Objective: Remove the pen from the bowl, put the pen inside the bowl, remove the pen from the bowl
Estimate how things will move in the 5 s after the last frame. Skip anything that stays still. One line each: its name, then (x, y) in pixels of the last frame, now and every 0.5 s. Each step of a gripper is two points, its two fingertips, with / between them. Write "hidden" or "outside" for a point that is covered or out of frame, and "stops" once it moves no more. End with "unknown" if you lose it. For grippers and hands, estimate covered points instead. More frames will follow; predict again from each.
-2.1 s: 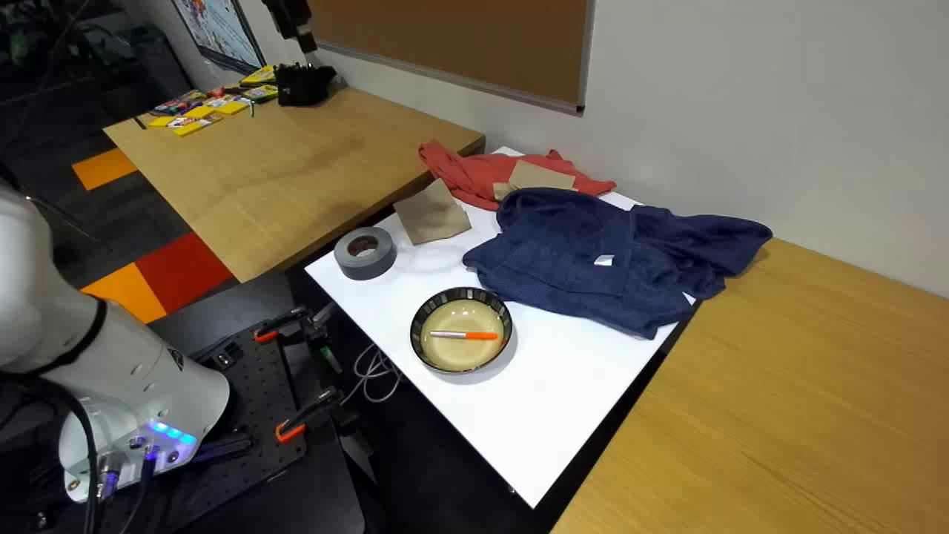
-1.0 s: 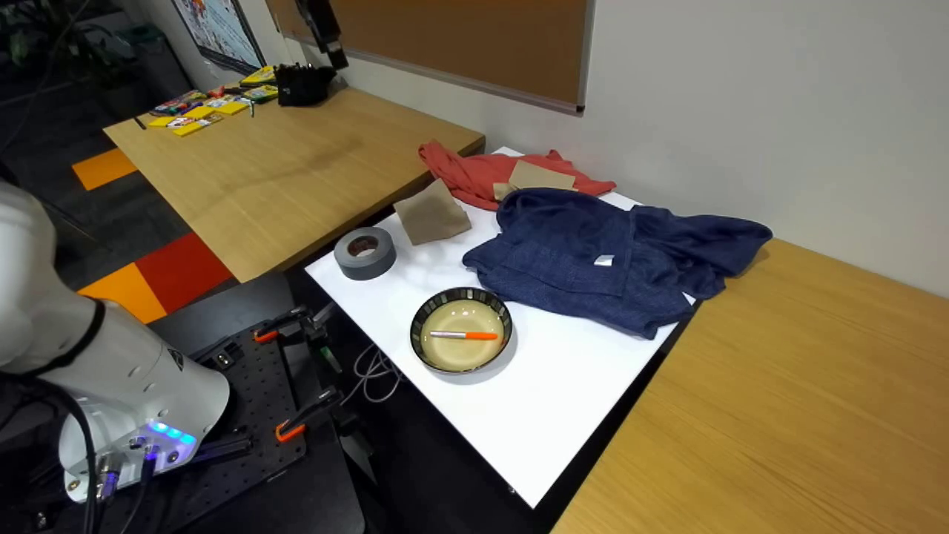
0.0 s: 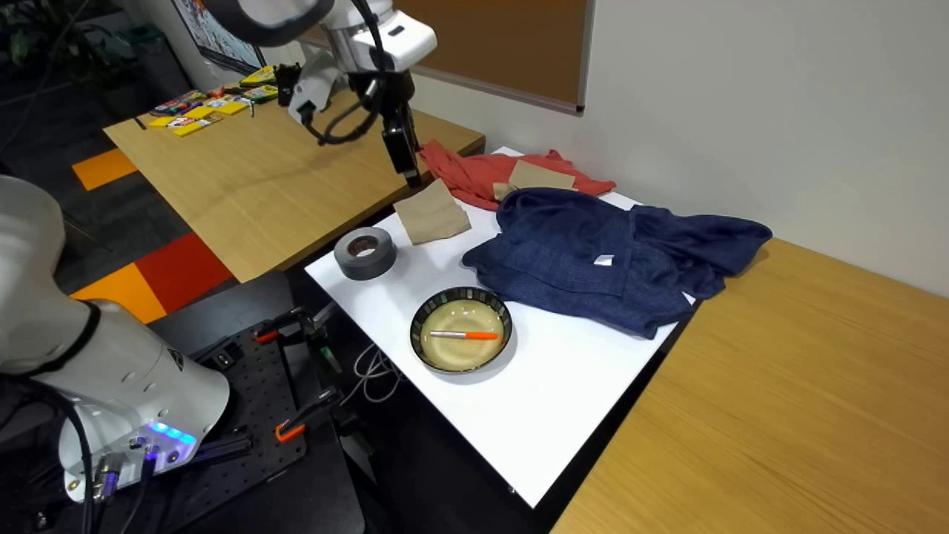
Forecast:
orange and grey pen: (464, 335) (464, 335) (464, 335) (464, 335) (464, 335) (464, 335) (464, 335) (464, 335) (464, 336) (468, 332) (475, 304)
gripper: (418, 182)/(414, 151) (431, 240)/(431, 205) (431, 241)/(432, 207) (439, 268)/(441, 233) (445, 306)/(448, 271) (446, 324)/(450, 290) (452, 338)/(457, 304) (454, 347)/(460, 314) (459, 345)/(462, 329) (462, 342)/(463, 337) (477, 311)/(477, 306)

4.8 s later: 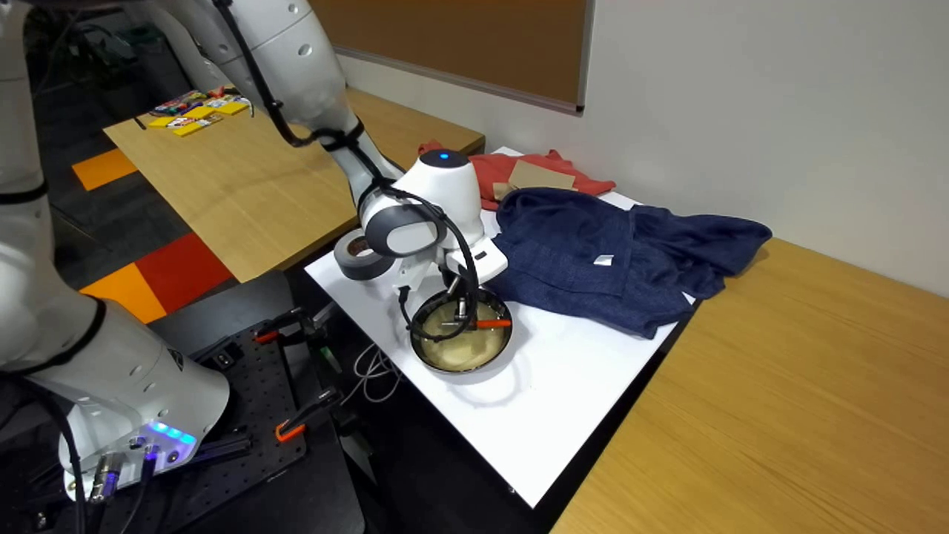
orange and grey pen: (476, 323) (475, 275) (449, 243) (431, 251) (429, 254) (435, 266) (441, 275) stops
gripper: (472, 330)/(473, 325) (473, 281)/(472, 277) (449, 250)/(447, 247) (431, 257)/(428, 254) (431, 258)/(428, 255) (435, 255)/(423, 247) (442, 254)/(418, 237) (443, 253)/(419, 237) (446, 265)/(423, 248) (449, 278)/(426, 261) (445, 281)/(428, 269)

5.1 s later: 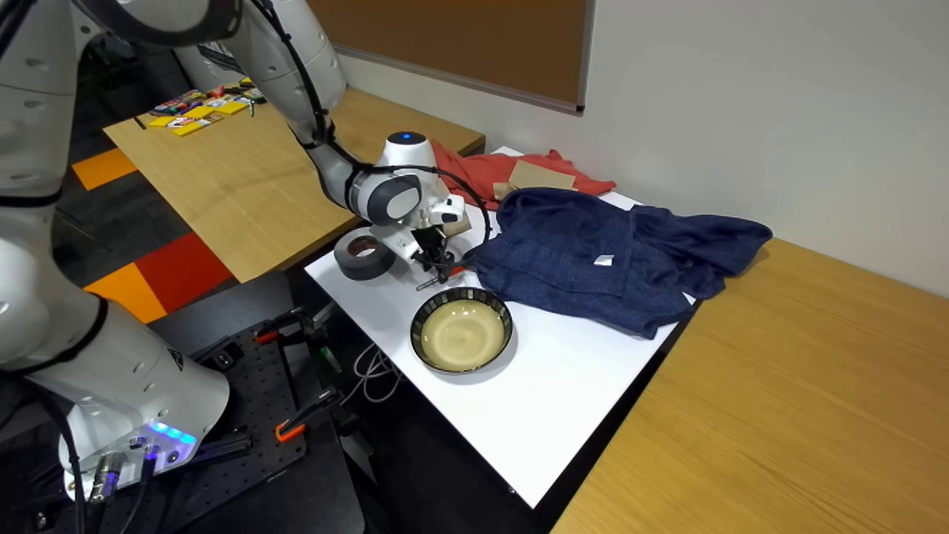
orange and grey pen: (442, 276) (439, 272) (454, 266) (472, 268) (484, 281) (472, 317) (462, 340) stops
gripper: (444, 281)/(429, 270) (438, 277)/(435, 275) (454, 270)/(451, 268) (472, 268)/(470, 265) (483, 287)/(482, 283) (481, 302)/(480, 289) (476, 308)/(476, 279) (469, 311)/(469, 282) (458, 315)/(456, 284) (450, 330)/(447, 296) (452, 339)/(449, 305)

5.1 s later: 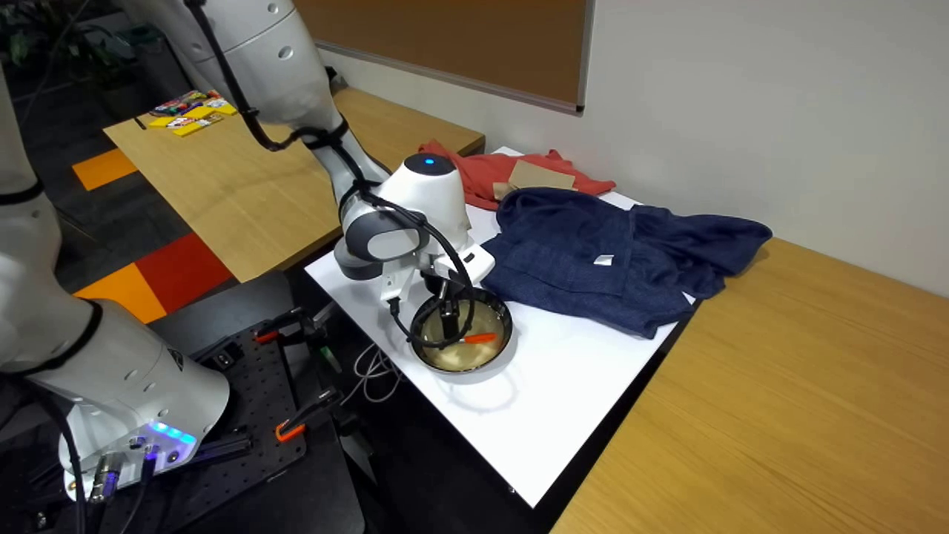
orange and grey pen: (463, 340) (463, 340) (463, 341) (466, 331) (465, 305) (447, 265) (422, 241) (418, 244) (422, 254) (434, 269) (433, 270)
gripper: (454, 340)/(450, 306) (463, 349)/(459, 315) (466, 348)/(464, 329) (471, 337)/(470, 332) (471, 310)/(469, 305) (454, 269)/(451, 265) (428, 240)/(424, 238) (425, 239)/(420, 238) (431, 249)/(426, 248) (441, 248)/(419, 244) (445, 245)/(414, 241)

